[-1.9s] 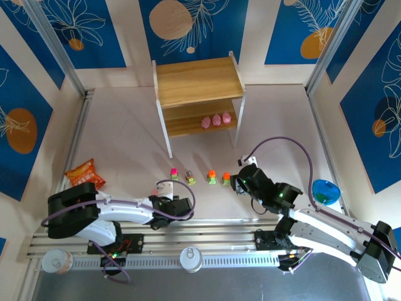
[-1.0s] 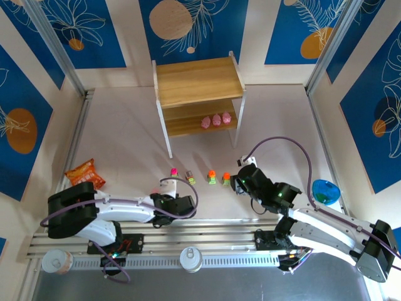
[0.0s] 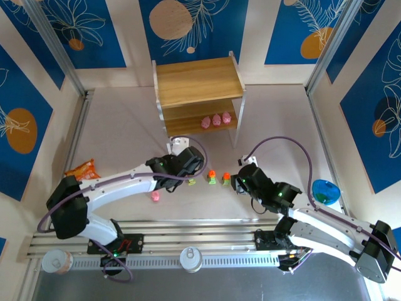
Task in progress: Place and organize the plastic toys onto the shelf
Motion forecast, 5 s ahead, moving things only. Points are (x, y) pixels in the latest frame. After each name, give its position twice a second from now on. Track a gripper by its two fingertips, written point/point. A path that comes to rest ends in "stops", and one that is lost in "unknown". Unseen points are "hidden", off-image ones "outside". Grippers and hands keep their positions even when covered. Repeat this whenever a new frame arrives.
robot's left gripper: (180, 157)/(186, 157) (186, 137)/(192, 138) (188, 129)/(194, 129) (189, 127)/(195, 127) (190, 125)/(197, 125) (190, 125)/(199, 125) (187, 127)/(198, 127) (187, 133)/(198, 134) (184, 151)/(196, 153) (162, 173)/(174, 174) (150, 184)/(164, 183)

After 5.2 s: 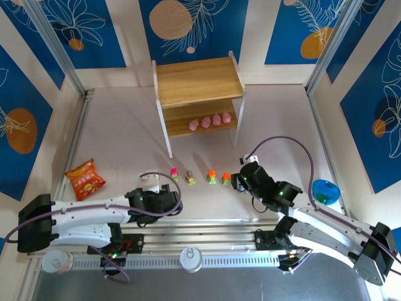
robot's left gripper: (147, 188)/(163, 186) (144, 194)/(160, 192) (146, 198)/(161, 195) (149, 197)/(162, 195) (150, 197)/(161, 195) (152, 196)/(161, 195) (153, 196)/(160, 195) (154, 192)/(161, 191) (163, 178)/(169, 177) (171, 158)/(177, 158) (178, 143)/(184, 143)

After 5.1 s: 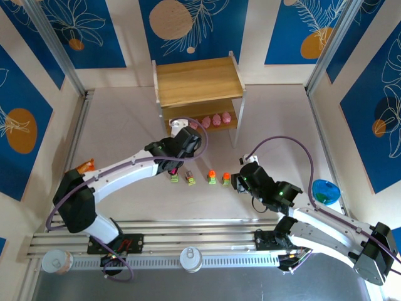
robot's left gripper: (178, 140)/(185, 141) (179, 130)/(186, 130) (177, 128)/(184, 128) (178, 128)/(186, 128) (177, 128)/(188, 128) (178, 129)/(190, 130) (180, 131)/(193, 132) (181, 146)/(195, 149) (176, 157)/(192, 163) (172, 159)/(188, 166) (166, 155)/(183, 160)
robot's right gripper: (235, 176)/(243, 174) (235, 175)/(243, 174) (235, 175)/(243, 174) (235, 175)/(243, 174) (235, 175)/(243, 174) (235, 175)/(243, 174) (235, 175)/(244, 174) (235, 176)/(245, 174) (238, 172)/(249, 172) (239, 172)/(249, 173) (242, 175)/(252, 176)

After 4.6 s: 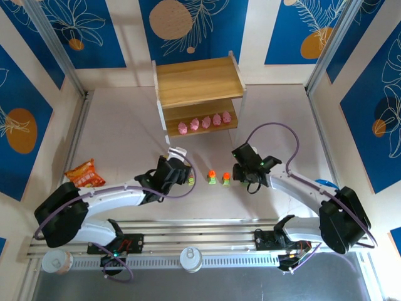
robot's left gripper: (170, 158)/(186, 164) (166, 155)/(183, 160) (165, 156)/(182, 160) (166, 156)/(182, 160) (167, 158)/(183, 162) (167, 158)/(183, 162) (171, 158)/(187, 162) (173, 159)/(189, 164) (176, 160)/(191, 166) stops
robot's right gripper: (239, 173)/(249, 173) (242, 176)/(252, 176) (242, 175)/(251, 176) (242, 176)/(249, 177) (241, 175)/(248, 176) (242, 175)/(247, 175) (242, 161)/(247, 161) (241, 125)/(247, 125) (237, 98)/(243, 98) (240, 85)/(246, 84) (229, 80)/(235, 79)

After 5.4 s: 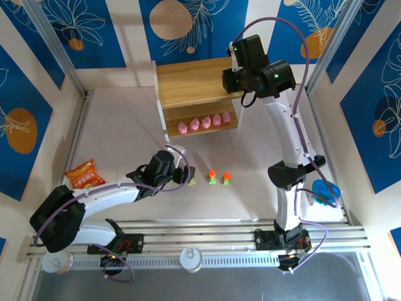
robot's left gripper: (177, 161)/(192, 167) (177, 161)/(192, 167) (177, 161)/(192, 167) (177, 161)/(192, 167) (179, 159)/(194, 166) (175, 156)/(190, 163) (167, 158)/(183, 164) stops
robot's right gripper: (228, 80)/(233, 79) (226, 80)/(232, 79) (224, 81)/(233, 79) (224, 77)/(235, 75) (227, 76)/(240, 72) (215, 123)/(228, 119) (220, 157)/(232, 155) (221, 172)/(232, 171) (219, 177)/(230, 177) (221, 181)/(231, 181) (222, 181)/(231, 181)

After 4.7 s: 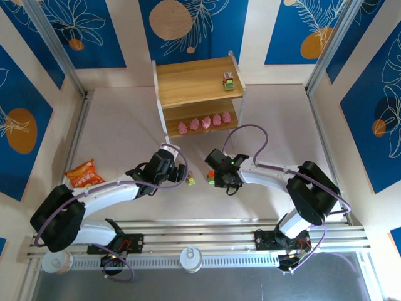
robot's right gripper: (221, 181)/(231, 181) (222, 182)/(230, 182) (223, 182)/(229, 182) (224, 178)/(230, 178) (223, 157)/(229, 156) (224, 135)/(231, 135) (215, 106)/(221, 105) (209, 87)/(215, 85) (213, 85)/(220, 83) (214, 88)/(221, 86) (214, 88)/(222, 86)

